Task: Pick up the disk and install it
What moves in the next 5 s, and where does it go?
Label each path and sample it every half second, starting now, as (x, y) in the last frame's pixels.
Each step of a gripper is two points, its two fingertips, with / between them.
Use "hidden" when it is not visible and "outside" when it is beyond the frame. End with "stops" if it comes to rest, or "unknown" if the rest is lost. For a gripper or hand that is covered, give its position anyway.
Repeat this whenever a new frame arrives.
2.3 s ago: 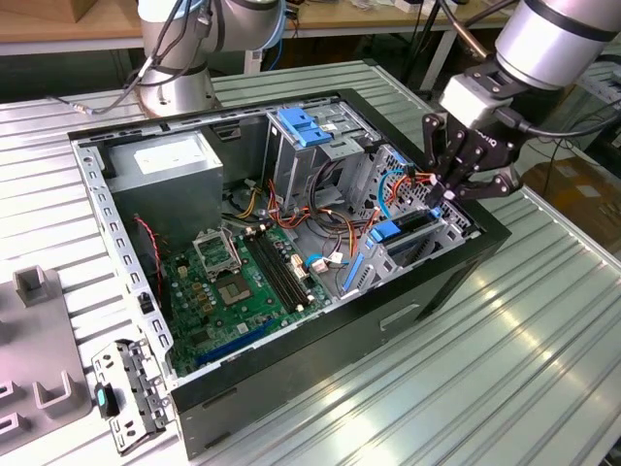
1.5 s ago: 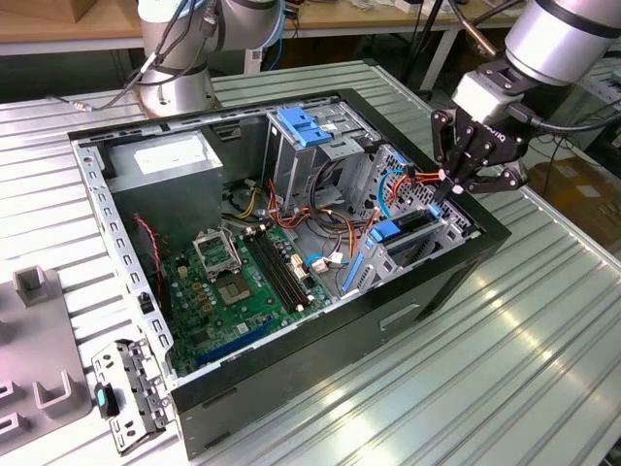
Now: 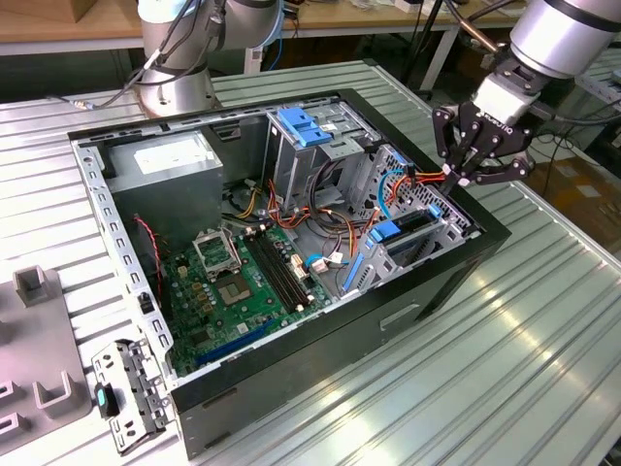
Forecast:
gripper: (446, 188)/(447, 189) (448, 187)/(448, 188) (453, 183)/(453, 184) (454, 181)/(455, 181) (452, 173)/(452, 174) (451, 171)/(451, 171) (445, 171)/(455, 175) stops

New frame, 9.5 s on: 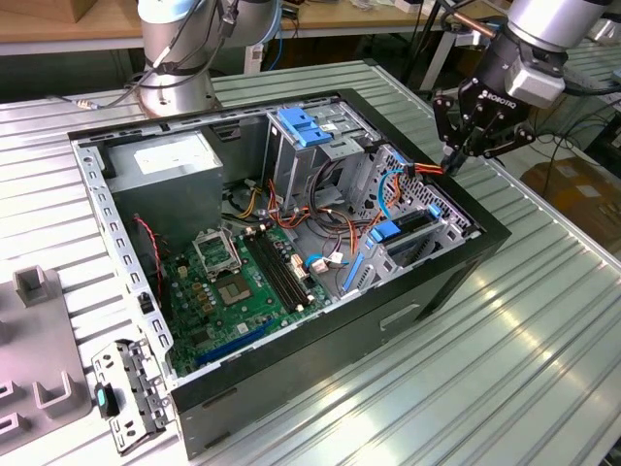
gripper: (446, 167)/(451, 169) (445, 167)/(450, 169) (440, 169)/(444, 171) (440, 169)/(444, 171) (440, 169)/(444, 171) (440, 169)/(444, 171) (440, 169)/(444, 171) (440, 169)/(444, 171) (440, 168)/(444, 171) (439, 169)/(443, 172) (433, 171)/(437, 174)

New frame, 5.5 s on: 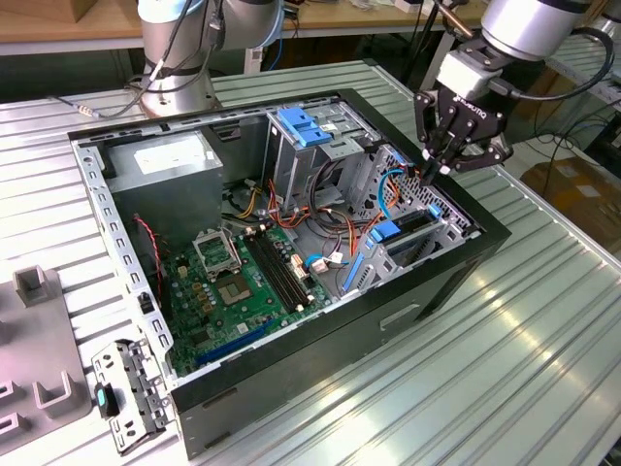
multicolored power cable: (402, 180) (400, 182) (398, 186) (398, 189) (398, 192) stops
gripper: (427, 175)/(431, 178) (422, 180)/(426, 183) (421, 186)/(424, 189) (417, 192)/(421, 196) (420, 199)/(423, 203) stops

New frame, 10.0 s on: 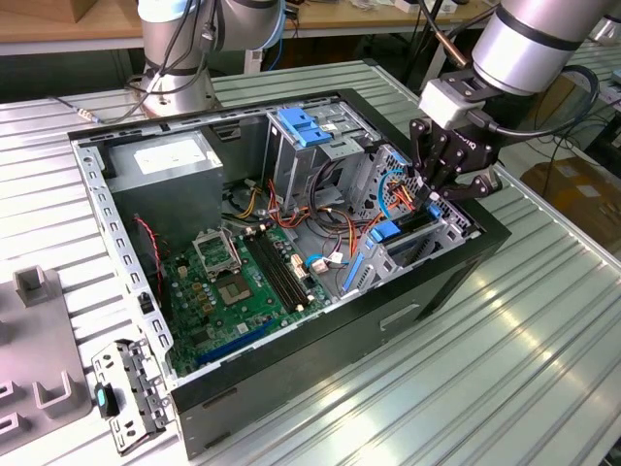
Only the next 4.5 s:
gripper: (422, 203)/(422, 203) (421, 203)/(421, 204) (428, 191)/(428, 191) (426, 182)/(427, 182) (417, 168)/(418, 168) (412, 161)/(413, 162) (408, 160)/(415, 167) (408, 169)/(415, 176) (410, 176)/(413, 179) (408, 177)/(418, 186)

